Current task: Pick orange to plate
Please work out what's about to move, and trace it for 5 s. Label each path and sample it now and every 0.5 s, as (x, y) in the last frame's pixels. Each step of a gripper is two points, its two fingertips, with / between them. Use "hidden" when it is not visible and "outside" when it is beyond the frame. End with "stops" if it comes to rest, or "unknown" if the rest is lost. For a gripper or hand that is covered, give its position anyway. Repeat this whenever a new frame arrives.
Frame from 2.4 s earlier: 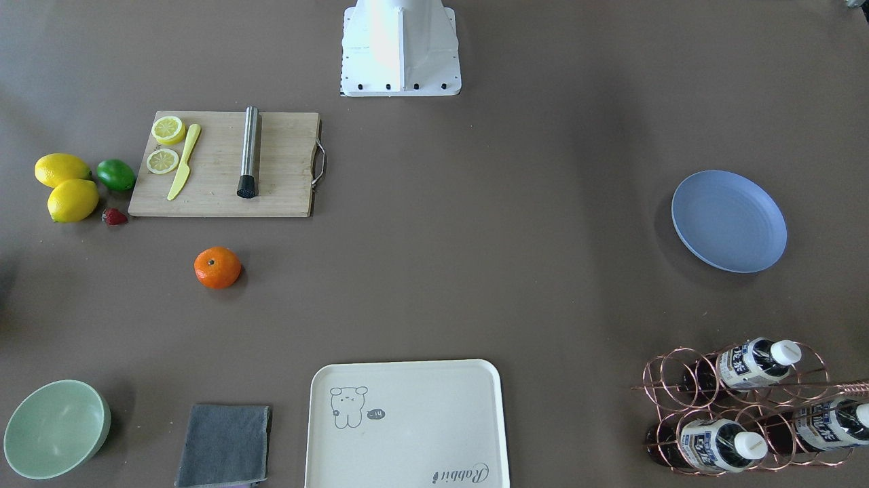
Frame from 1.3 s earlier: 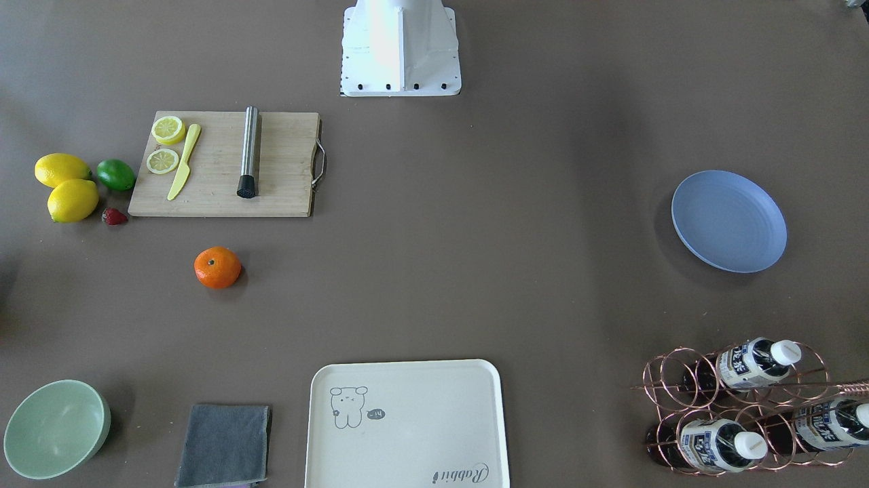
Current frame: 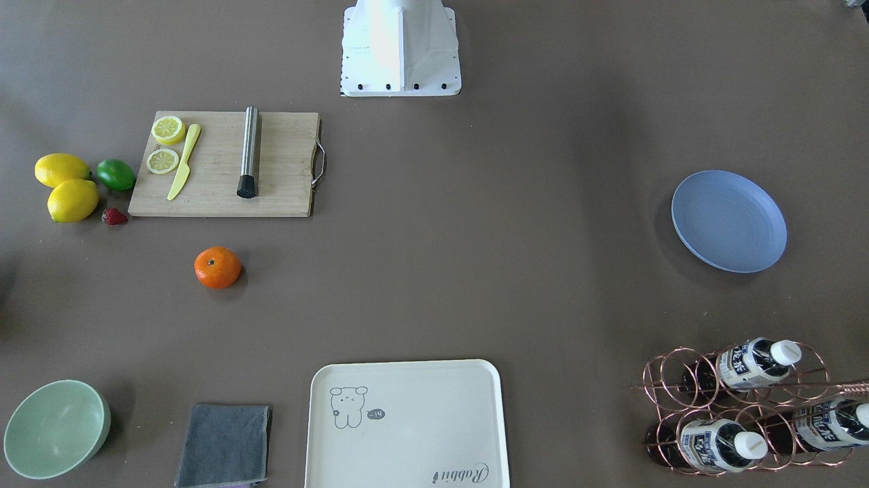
robot's left gripper: outside outside outside outside outside outside outside/(841, 193) (837, 228)/(794, 215) (804, 228)/(763, 215) (796, 227)/(758, 214) (781, 227)/(747, 214)

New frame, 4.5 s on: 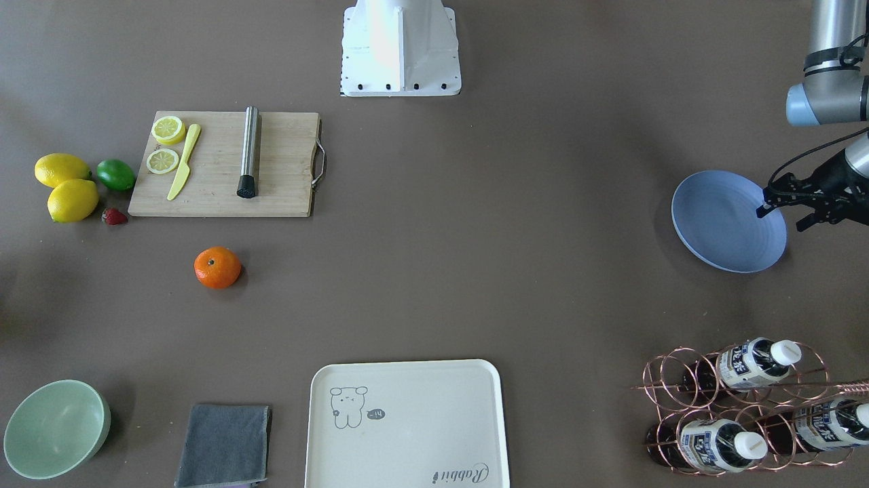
blue plate: (729, 221) (725, 219) (720, 217) (679, 212) (620, 208) (561, 205) (484, 202) (399, 201) (395, 202) (391, 204) (387, 206)
robot's left gripper: (798, 227)/(758, 214) (782, 227)/(747, 214) (765, 224)/(751, 219) (755, 217)/(753, 216) (733, 212)/(732, 211) (639, 212)/(637, 211) (516, 209)/(514, 209) (458, 199)/(456, 199) (452, 200)/(450, 199) (454, 202)/(436, 199) (485, 213)/(441, 208)
robot's right gripper: outside outside outside outside outside (4, 226)/outside (63, 234)/(7, 232) (115, 236)/(60, 233) (141, 236)/(88, 231) (156, 235)/(102, 231) (188, 235)/(134, 231)

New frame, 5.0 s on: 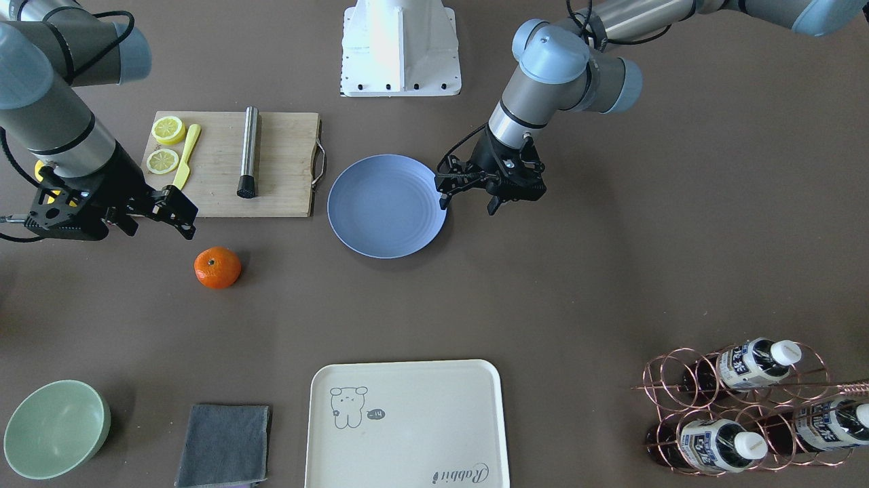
orange: (217, 267) (217, 267) (217, 267) (235, 260) (258, 250) (282, 240) (335, 217) (365, 206) (377, 204) (388, 202) (388, 202)
robot's left gripper: (486, 213)/(442, 208) (500, 224)/(454, 218) (505, 230)/(459, 224) (506, 232)/(461, 226) (505, 232)/(460, 226) (546, 251)/(499, 243) (604, 273)/(552, 263) (640, 286)/(587, 278) (655, 288)/(603, 280) (664, 280)/(613, 271) (748, 261)/(694, 250)
robot's right gripper: (190, 235)/(137, 231) (225, 247)/(172, 244) (237, 268)/(186, 266) (249, 265)/(200, 263) (257, 262)/(217, 262) (301, 239)/(260, 239) (362, 213)/(323, 214) (398, 203)/(361, 205) (406, 201)/(370, 202) (409, 197)/(363, 197) (362, 197)/(310, 196)

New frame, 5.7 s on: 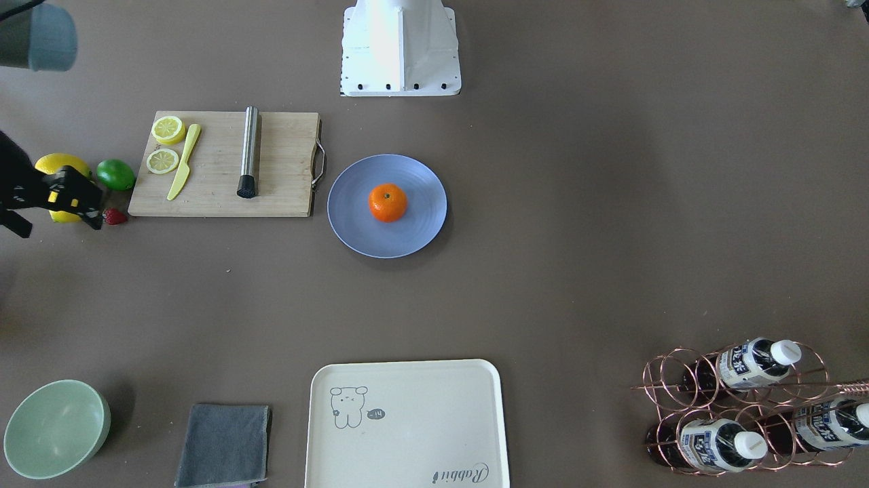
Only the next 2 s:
robot's right gripper: (98, 224)/(32, 232) outside outside outside outside

